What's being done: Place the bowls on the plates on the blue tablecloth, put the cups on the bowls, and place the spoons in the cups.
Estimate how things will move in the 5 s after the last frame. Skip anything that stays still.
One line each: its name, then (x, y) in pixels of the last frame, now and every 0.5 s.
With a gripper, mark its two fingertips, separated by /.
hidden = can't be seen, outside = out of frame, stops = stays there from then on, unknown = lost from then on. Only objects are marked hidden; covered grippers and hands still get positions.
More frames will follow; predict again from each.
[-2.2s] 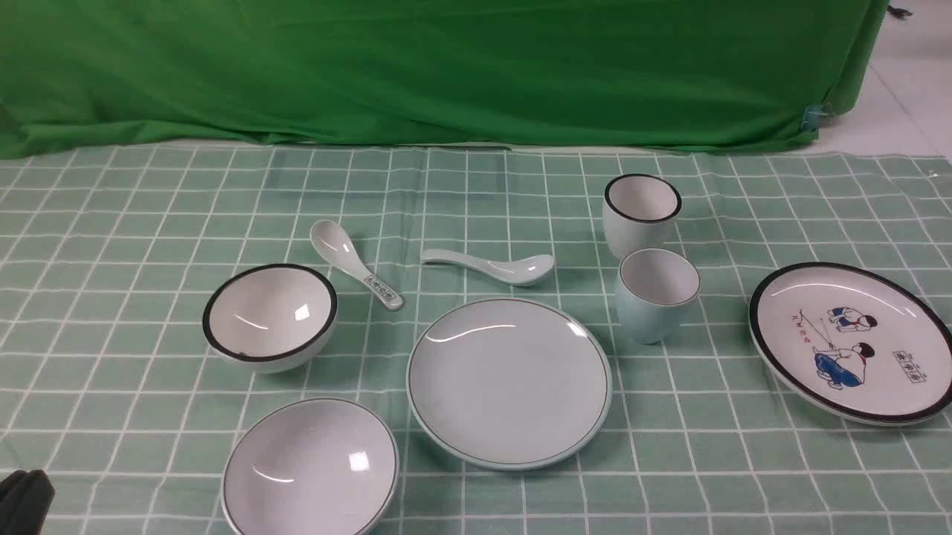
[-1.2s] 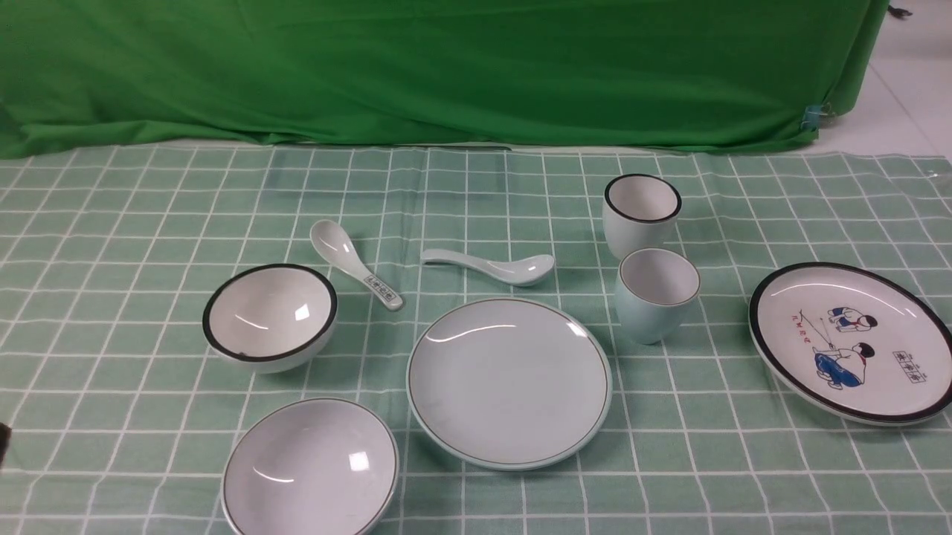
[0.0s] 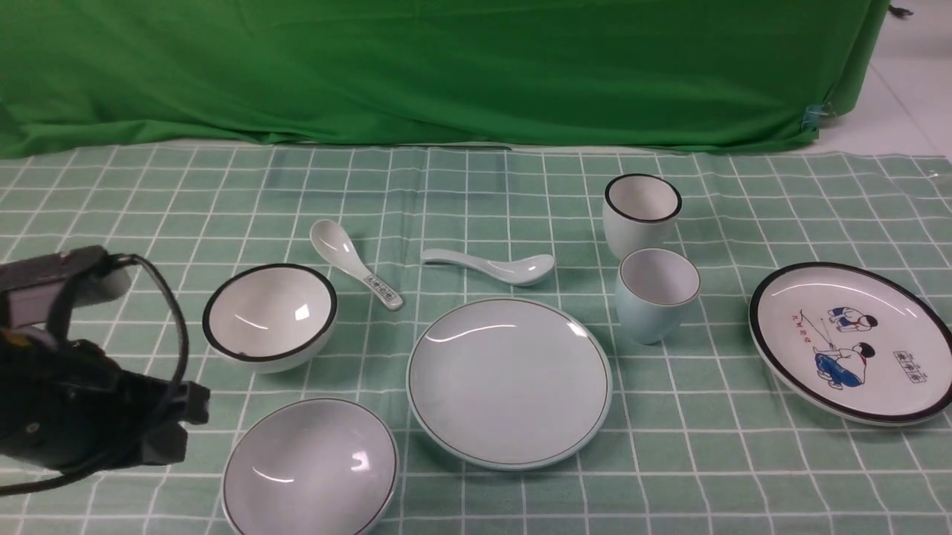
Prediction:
pale blue bowl: (311, 470) (315, 468) (320, 466) (415, 372) (486, 353) (504, 364) stops
pale blue cup: (657, 294) (657, 294) (657, 294) (657, 294) (657, 294) (657, 294) (657, 294) (657, 294) (615, 290) (555, 316) (511, 357)
robot's left gripper: (171, 445)/(172, 445) (218, 440)/(229, 441) (223, 456)/(264, 457) (308, 369)/(311, 369) (432, 333)/(434, 333) (447, 349)/(450, 349) (427, 345)/(452, 347) (357, 251)/(365, 252) (292, 328)/(293, 328) (295, 337)/(296, 337) (294, 340)/(296, 340)
robot's right gripper: outside (914, 449)/(917, 448) (903, 434)/(906, 434) (901, 433)/(906, 432) (898, 429)/(906, 427) (856, 366)/(873, 363) (725, 258)/(783, 250) (669, 285)/(718, 279) (706, 247)/(714, 246) (561, 311)/(569, 308) (530, 340)/(549, 332)

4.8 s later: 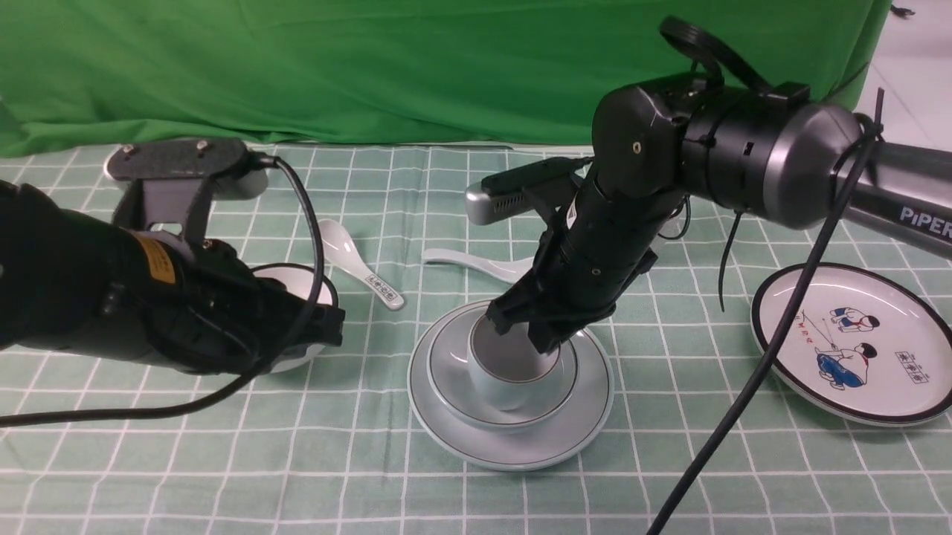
plain pale blue spoon: (495, 267) (495, 267) (495, 267) (495, 267) (496, 267) (497, 266) (497, 266) (498, 266) (498, 266) (498, 266) (466, 256)
robot's left gripper: (294, 340)/(296, 340) (298, 317)/(299, 317) (380, 182)/(382, 182) (417, 234)/(466, 242) (418, 251)/(468, 267) (422, 235)/(470, 229) (454, 251)/(492, 228) (442, 267)/(476, 240) (442, 266)/(472, 238) (441, 263)/(468, 237) (433, 242)/(435, 240)
robot's right gripper: (538, 338)/(547, 334) (544, 305)/(581, 284) (776, 151)/(779, 149) (908, 180)/(911, 178) (899, 163)/(903, 161) (896, 155)/(900, 154) stops

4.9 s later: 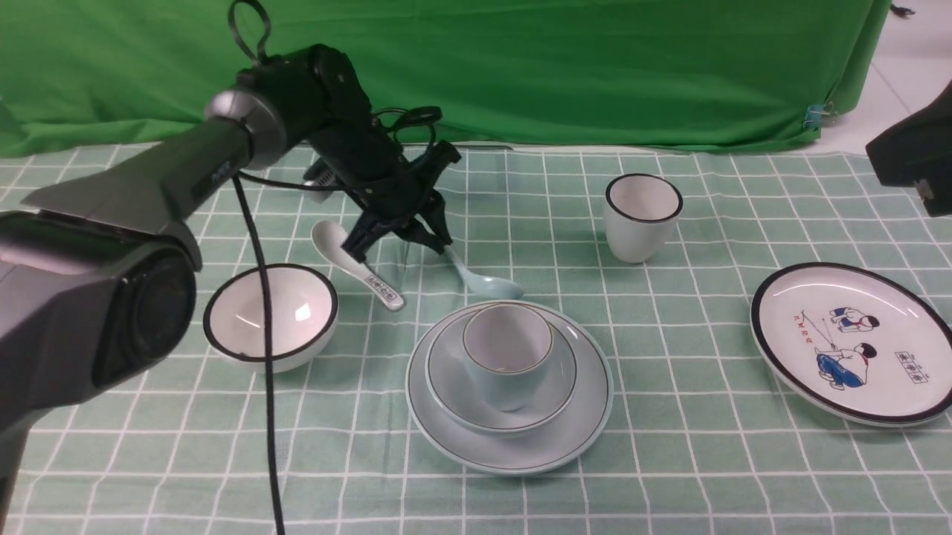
plain pale blue spoon: (476, 275) (425, 181) (467, 9) (464, 88) (461, 166) (475, 226) (490, 266) (500, 298) (497, 314) stops
robot's left gripper: (445, 247)/(447, 245) (408, 135)/(410, 134) outside outside (483, 89)/(487, 89) (484, 166)/(487, 167) (490, 204)/(493, 205) (492, 252)/(497, 254) (472, 228)/(506, 240) (261, 247)/(262, 247) (34, 356)/(35, 357)
robot's right gripper: (891, 153)/(897, 150) (889, 150)/(896, 146) (889, 141)/(894, 138) (876, 105)/(881, 102) (878, 112)/(883, 109) (879, 114)/(885, 111) (876, 111)/(882, 107) (876, 110)/(881, 107) (903, 94)/(909, 91) outside outside

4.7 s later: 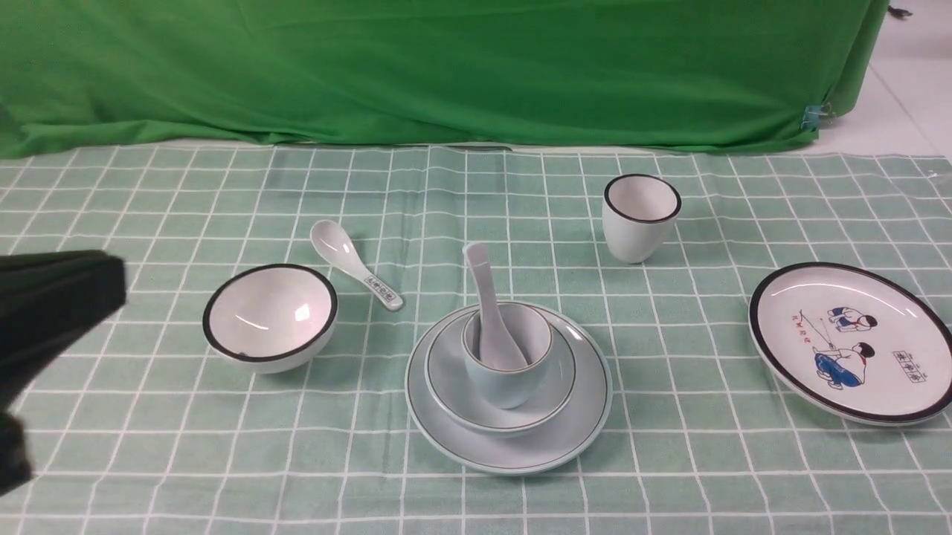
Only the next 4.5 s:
robot's left gripper: (110, 278)/(111, 278) (35, 360)/(37, 361) (31, 356)/(33, 357) outside (38, 483)/(40, 483) stops

